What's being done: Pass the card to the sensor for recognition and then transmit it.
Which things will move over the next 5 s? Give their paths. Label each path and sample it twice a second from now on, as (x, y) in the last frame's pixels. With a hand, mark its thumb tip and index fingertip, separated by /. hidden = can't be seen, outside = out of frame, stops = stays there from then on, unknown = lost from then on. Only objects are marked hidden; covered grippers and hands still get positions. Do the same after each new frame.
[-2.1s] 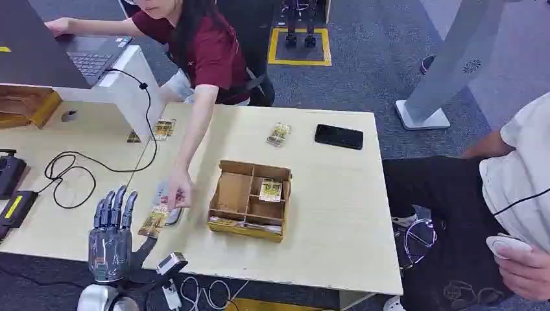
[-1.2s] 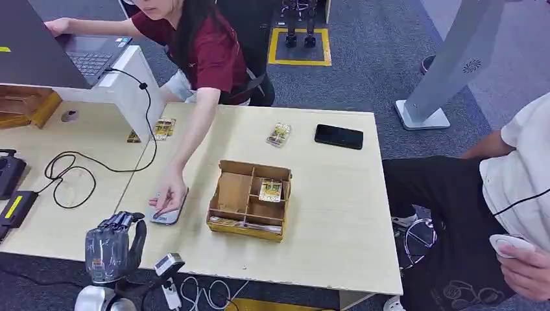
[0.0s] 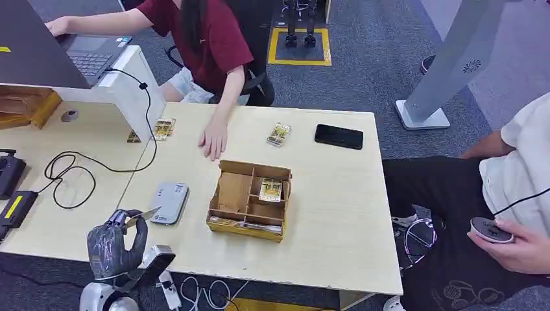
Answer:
yellow printed card: (143, 216) (154, 213) (166, 209) (170, 196) (169, 187) (168, 187) (166, 190) (164, 191) (160, 193) (156, 195) (155, 197)
white handheld controller: (497, 235) (487, 230) (478, 225) (469, 222) (461, 227) (458, 237) (455, 246) (451, 252) (448, 254) (445, 254) (442, 251)
robot hand: (140, 219)/(138, 212) (151, 216)/(148, 209) (162, 213)/(158, 205) (165, 200)/(160, 193) (165, 191)/(158, 185) (163, 190)/(156, 183) (161, 192)/(153, 184) (159, 193)/(151, 185) (157, 195)/(148, 186) (156, 197)/(145, 188) (156, 200)/(147, 189)
operator's hand: (496, 222)/(468, 234) (485, 216)/(459, 228) (474, 209)/(449, 222) (464, 207)/(439, 220) (456, 212)/(433, 226) (451, 223)/(431, 238) (448, 232)/(429, 248) (442, 238)/(425, 254) (438, 239)/(422, 256) (434, 239)/(419, 255) (429, 237)/(416, 252)

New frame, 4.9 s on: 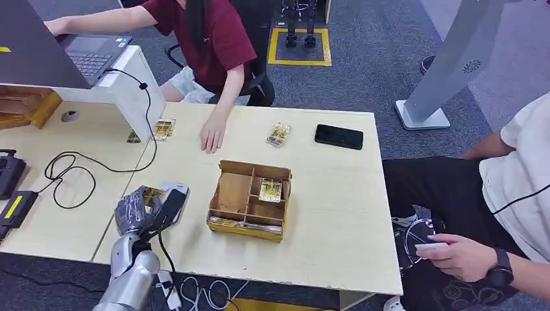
yellow printed card: (155, 197) (158, 200) (160, 201) (161, 202) (151, 186) (139, 167) (131, 163) (134, 156) (137, 154) (140, 153) (160, 138)
white handheld controller: (443, 252) (440, 250) (440, 249) (466, 235) (471, 233) (466, 232) (451, 217) (444, 213) (444, 214) (445, 214) (449, 224)
robot hand: (156, 199)/(146, 189) (158, 201)/(152, 190) (160, 201)/(155, 191) (161, 202)/(157, 191) (148, 188)/(141, 179) (134, 171)/(122, 165) (127, 165)/(111, 161) (130, 157)/(112, 151) (135, 156)/(116, 150) (143, 158)/(124, 146) (156, 161)/(110, 138)
woman's right-side hand: (201, 141)/(203, 149) (201, 141)/(203, 149) (201, 141)/(203, 150) (178, 122)/(175, 137) (170, 120)/(167, 135) (166, 122)/(165, 135) (168, 126)/(166, 133) (159, 136)/(153, 139) (155, 145)/(152, 155) (153, 143)/(154, 157) (170, 127)/(167, 137)
operator's hand: (430, 237)/(417, 253) (426, 236)/(414, 251) (428, 235)/(415, 249) (463, 221)/(440, 233) (468, 219)/(444, 231) (461, 217)/(441, 230) (444, 200)/(427, 213) (436, 195)/(420, 208) (436, 197)/(420, 208) (437, 198)/(420, 211) (444, 207)/(424, 223)

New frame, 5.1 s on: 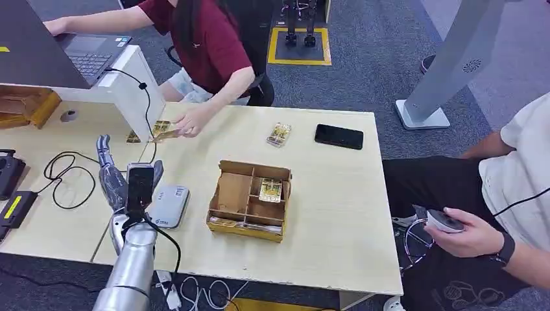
white handheld controller: (450, 227) (490, 238) (527, 237) (535, 212) (523, 205) (515, 203) (508, 205) (501, 207) (495, 210) (485, 213) (481, 214)
robot hand: (159, 162)/(106, 136) (139, 162)/(80, 140) (126, 167)/(62, 146) (141, 188)/(77, 154) (165, 206)/(113, 161) (185, 225)/(150, 177) (203, 245)/(186, 201) (221, 266)/(223, 225) (222, 260)/(229, 223) (220, 254)/(227, 217) (216, 249)/(221, 211)
woman's right-side hand: (174, 123)/(170, 131) (169, 121)/(167, 129) (164, 119)/(162, 129) (160, 120)/(156, 134) stops
operator's hand: (445, 210)/(425, 226) (490, 222)/(469, 233) (529, 221)/(508, 228) (539, 197)/(519, 197) (526, 191)/(504, 188) (518, 190)/(494, 187) (510, 192)/(486, 190) (503, 193)/(479, 193) (495, 196)/(472, 197) (486, 201)/(463, 202) (481, 202)/(459, 203)

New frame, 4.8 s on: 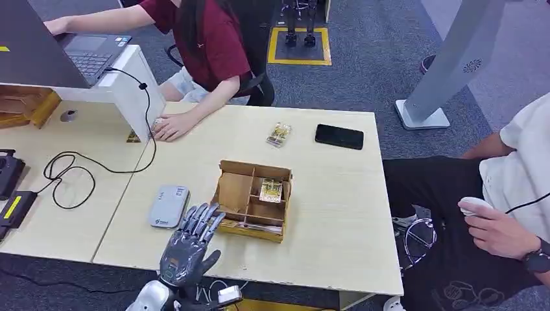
white handheld controller: (481, 215) (482, 213) (482, 210) (479, 207) (476, 207) (473, 206) (469, 204) (465, 203) stops
robot hand: (218, 252)/(224, 214) (212, 246)/(216, 207) (212, 242)/(214, 202) (217, 241)/(216, 200) (218, 239)/(217, 198) (220, 240)/(218, 198) (220, 239)/(218, 198) (222, 238)/(219, 198) (223, 239)/(221, 200) (225, 241)/(222, 202) (224, 236)/(224, 209)
operator's hand: (481, 203)/(459, 204) (482, 201)/(460, 201) (481, 198)/(459, 198) (478, 195)/(456, 195) (475, 194)/(453, 195) (472, 193)/(452, 194) (468, 191)/(447, 191) (465, 191)/(443, 191) (463, 190)/(441, 191) (462, 192)/(441, 194) (462, 193)/(441, 196)

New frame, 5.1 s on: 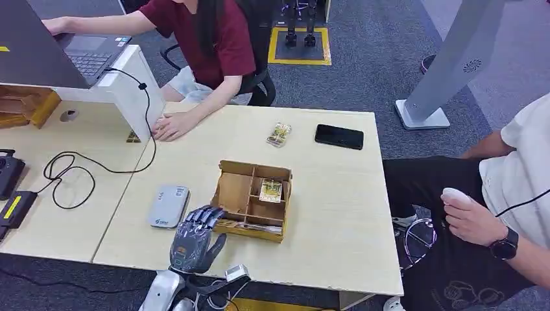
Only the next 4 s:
yellow printed card: (225, 222) (227, 226) (213, 211) (180, 174) (158, 148) (149, 124) (157, 125) (165, 127) (163, 129)
white handheld controller: (462, 205) (487, 192) (523, 171) (517, 170) (474, 178) (463, 180) (471, 181) (480, 188) (500, 239)
robot hand: (224, 235)/(224, 211) (219, 229)/(220, 222) (210, 215)/(211, 207) (186, 178)/(189, 171) (166, 153)/(170, 147) (151, 128)/(154, 121) (159, 129)/(160, 121) (171, 139)/(156, 107) (171, 147)/(139, 97)
woman's right-side hand: (157, 120)/(152, 133) (157, 120)/(152, 133) (161, 120)/(156, 131) (170, 119)/(167, 126) (185, 109)/(182, 120) (174, 104)/(170, 119) (171, 115)/(166, 125) (171, 122)/(167, 129) (163, 123)/(161, 135)
operator's hand: (462, 193)/(441, 197) (489, 179)/(466, 183) (527, 158)/(501, 162) (521, 157)/(496, 162) (479, 165)/(455, 170) (468, 167)/(444, 172) (468, 164)/(449, 173) (476, 169)/(456, 181) (491, 217)/(482, 238)

